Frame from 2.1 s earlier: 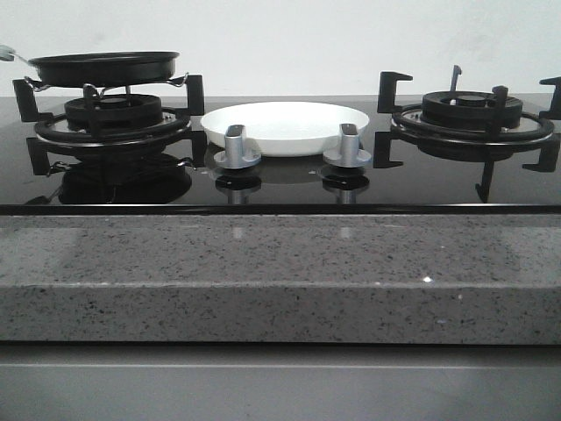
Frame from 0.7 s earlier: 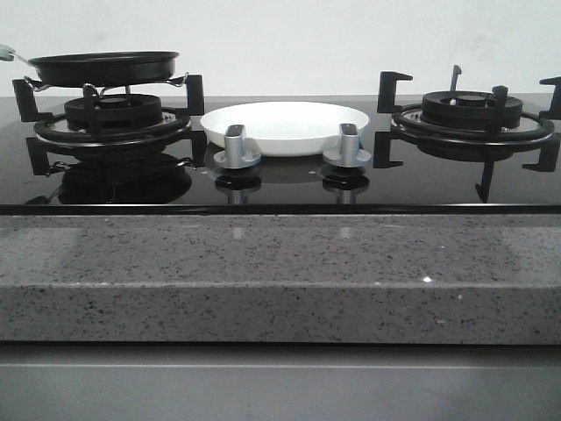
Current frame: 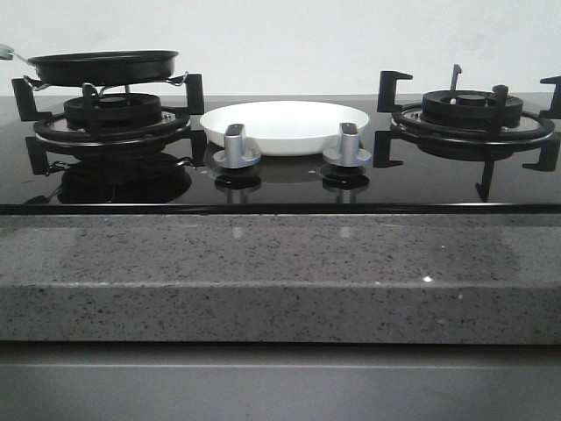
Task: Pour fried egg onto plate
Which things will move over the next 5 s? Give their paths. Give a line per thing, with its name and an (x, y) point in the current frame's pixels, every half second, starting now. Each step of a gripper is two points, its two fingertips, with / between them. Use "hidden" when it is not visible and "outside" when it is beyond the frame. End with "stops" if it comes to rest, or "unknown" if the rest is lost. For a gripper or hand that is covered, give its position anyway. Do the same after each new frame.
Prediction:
white plate: (285, 128) (285, 128) (285, 128) (285, 128) (285, 128) (285, 128) (285, 128) (286, 128) (289, 127) (293, 59) (292, 65)
right gripper: outside outside outside outside outside (377, 46)/(433, 44) (347, 100)/(370, 98) (342, 119)/(360, 119) (345, 117)/(353, 118) (357, 42)/(364, 44) (367, 44)/(375, 46)

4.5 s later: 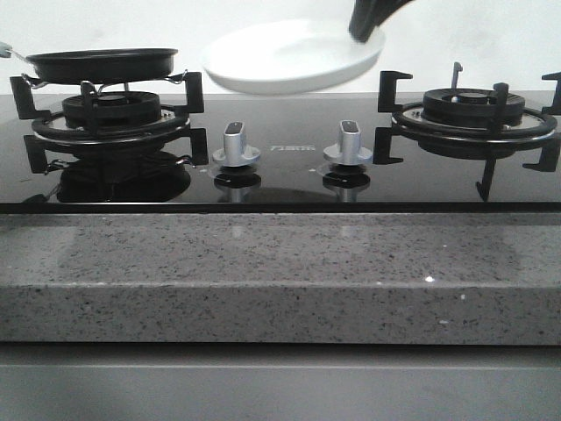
white plate: (293, 57) (292, 65) (290, 70) stops
black frying pan: (100, 68) (100, 68) (100, 68) (100, 68) (100, 68) (100, 68) (100, 68) (105, 50) (116, 14) (169, 1) (234, 0)
left gripper: outside outside outside outside outside outside (21, 13)/(0, 58) (15, 27)/(3, 50) outside outside outside
right gripper: (358, 39)/(365, 41) (367, 44)/(376, 47) (374, 48)/(384, 50) stops

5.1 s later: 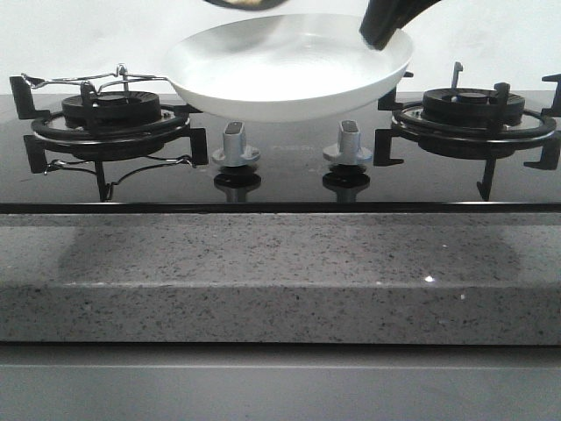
white plate: (288, 68) (288, 68) (288, 68) (291, 81) stops
black frying pan: (245, 0) (241, 1) (237, 2) (249, 0) hidden (98, 34) (104, 63) stops
fried egg: (243, 0) (235, 0) (228, 1) (277, 82) stops
left gripper: outside outside outside outside outside outside (13, 30)/(3, 47) (22, 35)/(1, 60) (34, 50)/(0, 91) (19, 64)/(0, 106) outside

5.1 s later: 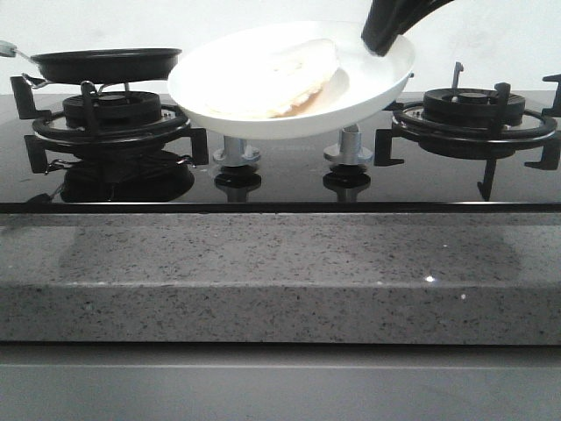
white plate: (291, 81) (291, 80) (279, 51) (293, 107) (293, 125) stops
fried egg: (274, 82) (274, 81) (267, 53) (281, 109) (281, 121) stops
right gripper: (373, 52)/(383, 54) (373, 51)/(383, 54) (362, 36)/(370, 38) (360, 96)/(367, 98) (359, 114)/(371, 114) (394, 60)/(404, 61) (422, 18)/(430, 19) outside outside outside outside

